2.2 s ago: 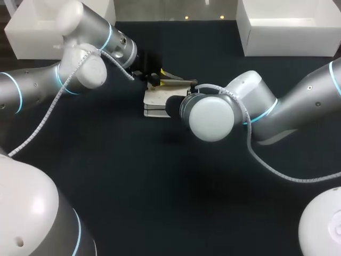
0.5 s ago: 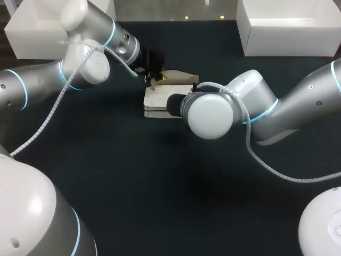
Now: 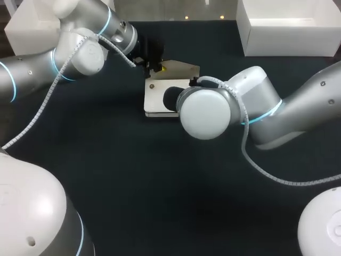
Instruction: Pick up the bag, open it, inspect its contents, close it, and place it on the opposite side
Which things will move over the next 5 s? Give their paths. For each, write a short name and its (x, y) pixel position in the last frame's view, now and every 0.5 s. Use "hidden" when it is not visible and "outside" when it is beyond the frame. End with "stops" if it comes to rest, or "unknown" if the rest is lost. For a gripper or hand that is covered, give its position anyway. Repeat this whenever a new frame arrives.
white leather handbag: (172, 90) (170, 86) (169, 88) (168, 89) (168, 89) (168, 89) (167, 89) (166, 87) (166, 85) (166, 87) (163, 88)
robot's left gripper: (163, 67) (161, 60) (159, 59) (159, 61) (160, 60) (157, 61) (155, 62) stops
robot's right gripper: (189, 98) (192, 95) (190, 92) (192, 84) (193, 82) (184, 77) (181, 79) (181, 82) (182, 82) (182, 84) (180, 85)

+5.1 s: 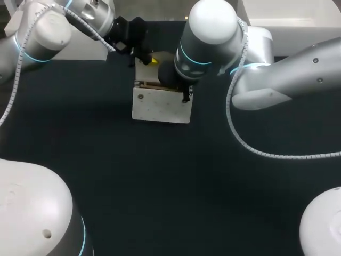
white leather handbag: (163, 89) (166, 89) (166, 87) (167, 86) (167, 85) (167, 85) stops
robot's right gripper: (180, 84) (181, 82) (183, 81) (182, 84) (182, 87) (183, 86) (181, 90) stops

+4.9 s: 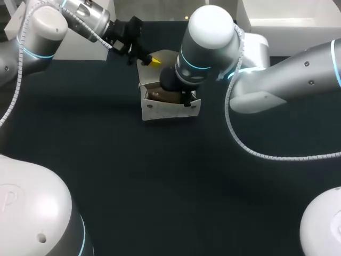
white leather handbag: (169, 86) (170, 87) (169, 89) (168, 89) (169, 90) (168, 92) (168, 92) (167, 93) (165, 96) (165, 99) (165, 100)
robot's left gripper: (156, 61) (157, 60) (158, 62) (159, 61) (158, 65) (159, 70) (159, 70) (158, 72) (159, 74) (159, 79) (159, 80)
robot's right gripper: (181, 91) (181, 87) (184, 80) (185, 83) (186, 91) (185, 99) (183, 103) (183, 104) (182, 108) stops

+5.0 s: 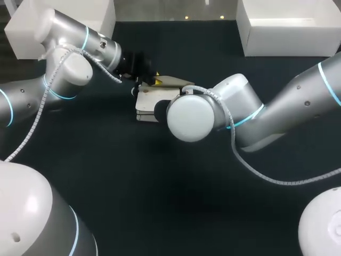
robot's left gripper: (159, 80) (159, 80) (157, 87) (158, 91) (156, 85) (156, 84) (154, 92) (154, 93) (152, 98) stops

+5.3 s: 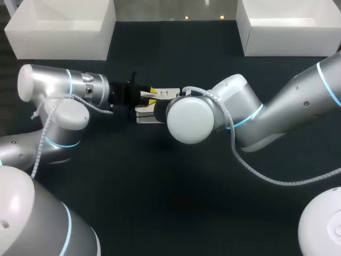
robot's left gripper: (153, 95) (155, 94) (153, 95) (153, 95) (153, 96) (154, 93) (152, 93) (147, 91) (138, 94) (132, 93) (132, 91)
robot's right gripper: (180, 108) (180, 108) (180, 108) (180, 108) (180, 108) (180, 108) (180, 108) (180, 104) (190, 92) (195, 86) (195, 84)

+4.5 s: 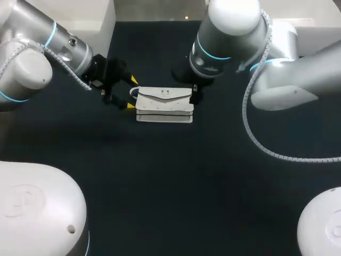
robot's left gripper: (132, 93) (132, 91) (134, 86) (131, 85) (126, 83) (124, 84) (127, 84) (126, 87) (129, 89) (132, 90) (136, 90)
robot's right gripper: (195, 86) (195, 84) (199, 80) (201, 75) (203, 77) (205, 78) (204, 81) (200, 81) (196, 90) (191, 95) (187, 94)

